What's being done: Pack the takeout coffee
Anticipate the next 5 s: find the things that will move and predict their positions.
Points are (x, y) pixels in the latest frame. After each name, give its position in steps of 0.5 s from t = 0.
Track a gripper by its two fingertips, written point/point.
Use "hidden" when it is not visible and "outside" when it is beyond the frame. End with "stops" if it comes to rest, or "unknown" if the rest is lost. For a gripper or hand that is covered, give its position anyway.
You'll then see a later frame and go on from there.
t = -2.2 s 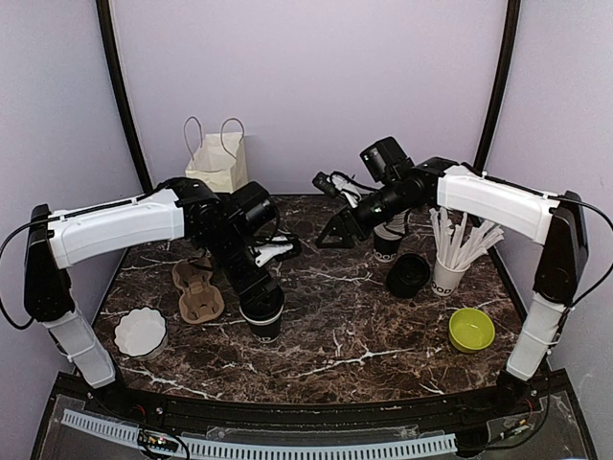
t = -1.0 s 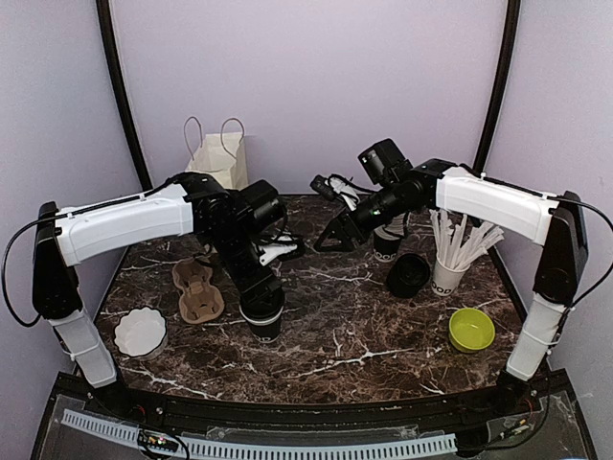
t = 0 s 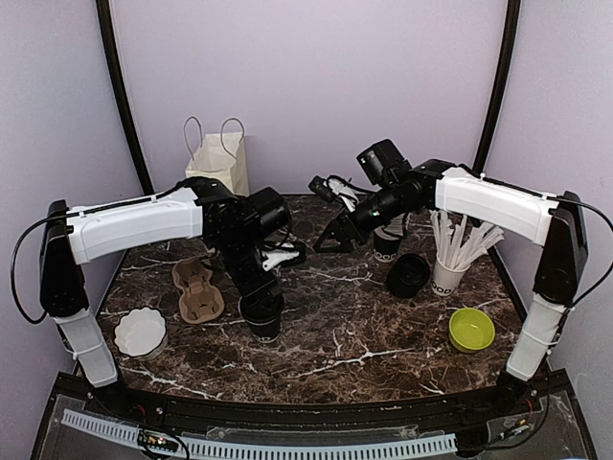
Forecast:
robot's left gripper: (257, 290)/(272, 313) (255, 288)/(270, 311) (257, 291)/(272, 313) (258, 287)/(279, 317) (252, 268)/(276, 298) (230, 284)/(255, 289) (239, 292)/(258, 293) (236, 302)/(252, 302) (234, 306)/(250, 305) (235, 308)/(250, 306) (226, 292)/(249, 291)
robot's right gripper: (316, 249)/(326, 236) (316, 249)/(326, 236) (317, 252)/(327, 239) (317, 252)/(327, 239) (316, 253)/(327, 240) (300, 286)/(308, 281) (287, 306)/(296, 304) (278, 305)/(285, 305) (270, 296)/(277, 296) (268, 294)/(275, 293) (265, 279)/(272, 279)

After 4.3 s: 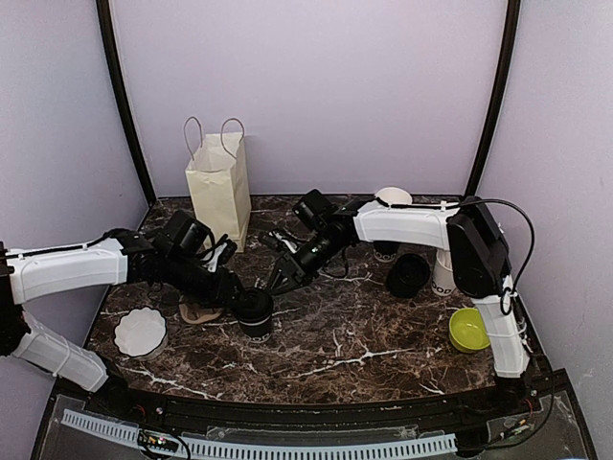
robot's left gripper: (234, 309)/(249, 307) (229, 299)/(251, 298) (206, 288)/(224, 282) (218, 311)/(228, 303) (224, 305)/(233, 297) (225, 312)/(231, 306) (229, 312)/(235, 306) (218, 304)/(229, 294) (219, 285)/(238, 281) (230, 285)/(246, 283) (230, 289)/(244, 287)
robot's right gripper: (268, 295)/(275, 295) (266, 284)/(274, 283) (272, 292)/(279, 292) (273, 297)/(279, 299) (273, 301)/(278, 303) (272, 301)/(277, 303) (270, 293)/(274, 293) (268, 286)/(276, 284) (282, 302)/(290, 298) (271, 315)/(280, 309) (281, 286)/(291, 281)

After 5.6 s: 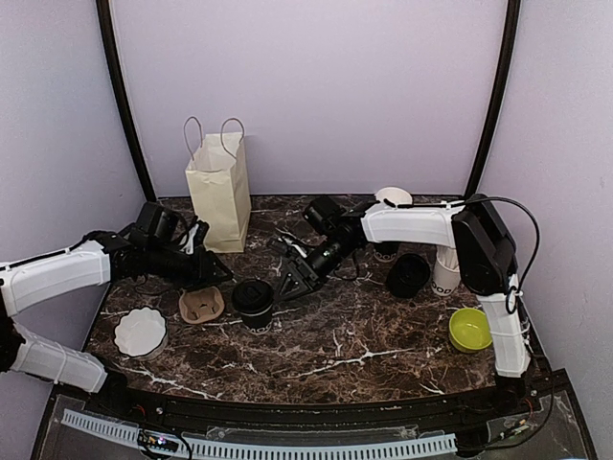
black paper coffee cup: (256, 310) (256, 310) (256, 310) (256, 310) (256, 310) (255, 310) (256, 310) (257, 310) (263, 298) (275, 255) (290, 236)
black plastic lid: (253, 295) (253, 295) (253, 295) (253, 295) (254, 294) (252, 293) (254, 294) (255, 295) (261, 282) (272, 241) (288, 223)
robot's left gripper: (221, 281)/(232, 277) (226, 291)/(236, 286) (226, 294)/(235, 290) (228, 295)/(234, 291) (219, 263)/(232, 257) (231, 256)/(252, 267) (238, 275)/(262, 302) (241, 286)/(259, 306) (244, 281)/(262, 298) (258, 235)/(277, 246) (275, 220)/(296, 231)
robot's right gripper: (277, 299)/(285, 299) (272, 294)/(281, 295) (273, 299)/(282, 300) (272, 299)/(281, 298) (275, 285)/(282, 280) (297, 265)/(301, 251) (328, 235)/(330, 219) (330, 234)/(332, 218) (330, 236)/(332, 220) (360, 206)/(363, 192) (380, 193)/(386, 182)

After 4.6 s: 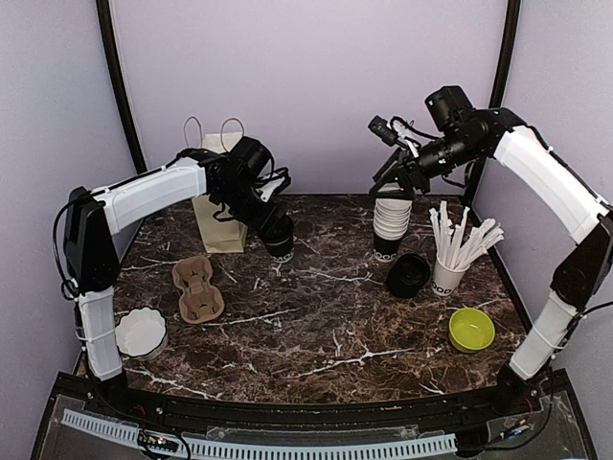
black paper coffee cup: (279, 241) (291, 235) stops
black plastic lid: (276, 227) (289, 222) stops
stack of paper cups: (389, 230) (389, 230) (389, 230) (389, 230) (382, 228) (374, 226) (368, 224) (362, 223) (358, 225) stops
black paper cup with white interior: (392, 211) (392, 211) (392, 211) (392, 211) (385, 209) (377, 207) (370, 206) (364, 204) (362, 199) (361, 179) (356, 177)
robot's left gripper: (263, 224)/(283, 235) (276, 218)/(297, 229) (275, 204)/(303, 218) (264, 180)/(293, 192) (267, 176)/(291, 185) (269, 178)/(292, 187) (266, 186)/(290, 194) (265, 190)/(289, 198) (265, 191)/(288, 200) (263, 193)/(287, 202) (247, 187)/(278, 198)
robot's right gripper: (371, 195)/(375, 181) (383, 192)/(390, 181) (385, 196)/(393, 186) (389, 209)/(395, 200) (389, 212)/(390, 211) (386, 210)/(386, 209) (357, 206)/(359, 204) (356, 205)/(357, 204) (358, 193)/(358, 193) (355, 179)/(355, 179) (359, 172)/(359, 171)

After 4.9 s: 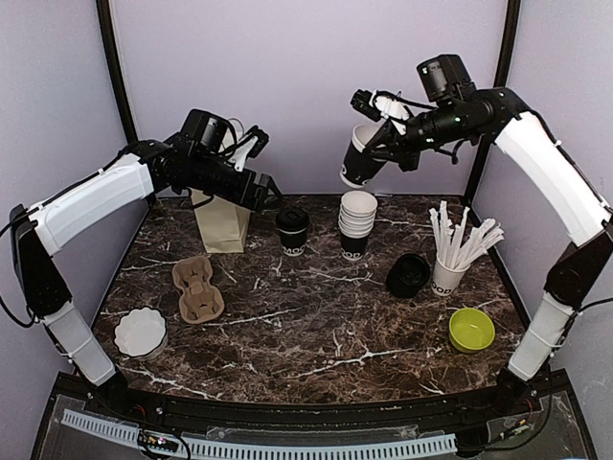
black paper cup with white interior: (363, 156) (327, 266) (314, 316) stops
black plastic lid: (411, 270) (411, 270) (411, 270) (411, 270) (411, 270) (411, 270) (409, 271) (405, 266) (370, 220) (348, 188) (336, 169)
robot's left gripper: (252, 189)/(281, 200) (240, 179)/(271, 190) (240, 184)/(271, 196) (245, 186)/(273, 198) (251, 191)/(276, 202) (252, 195)/(277, 206) (252, 196)/(277, 207) (253, 197)/(278, 208) (254, 206)/(275, 227) (278, 162)/(304, 196) (291, 146)/(321, 178)
robot's right gripper: (364, 154)/(364, 154) (325, 287)/(325, 286) (312, 324)/(311, 318) (333, 290)/(331, 279) (396, 253)/(397, 245) (404, 258)/(405, 246) (405, 260)/(405, 253) (405, 255)/(405, 254) (380, 224)/(380, 224) (335, 167)/(336, 166) (327, 154)/(327, 154)

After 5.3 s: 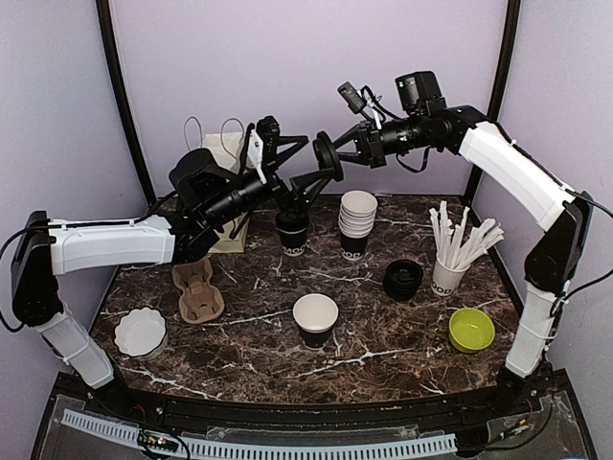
black plastic lid: (328, 156) (328, 155) (323, 160) (296, 213) (300, 269) (307, 295) (308, 303) (296, 297) (279, 286) (274, 281) (272, 278)
robot's left gripper: (306, 140)/(333, 172) (314, 148)/(334, 173) (312, 155)/(331, 178) (280, 197)/(293, 222) (289, 260)/(301, 285) (299, 283)/(307, 311) (301, 289)/(308, 318) (307, 285)/(313, 311) (288, 267)/(300, 296) (258, 252)/(278, 270) (260, 273)/(280, 288)
robot's right gripper: (327, 154)/(327, 153) (327, 153)/(327, 153) (330, 159)/(333, 154) (358, 217)/(363, 212) (357, 247)/(361, 241) (362, 256)/(367, 249) (363, 256)/(369, 249) (364, 257)/(370, 250) (364, 257)/(370, 250) (364, 258)/(370, 251) (364, 262)/(369, 255)

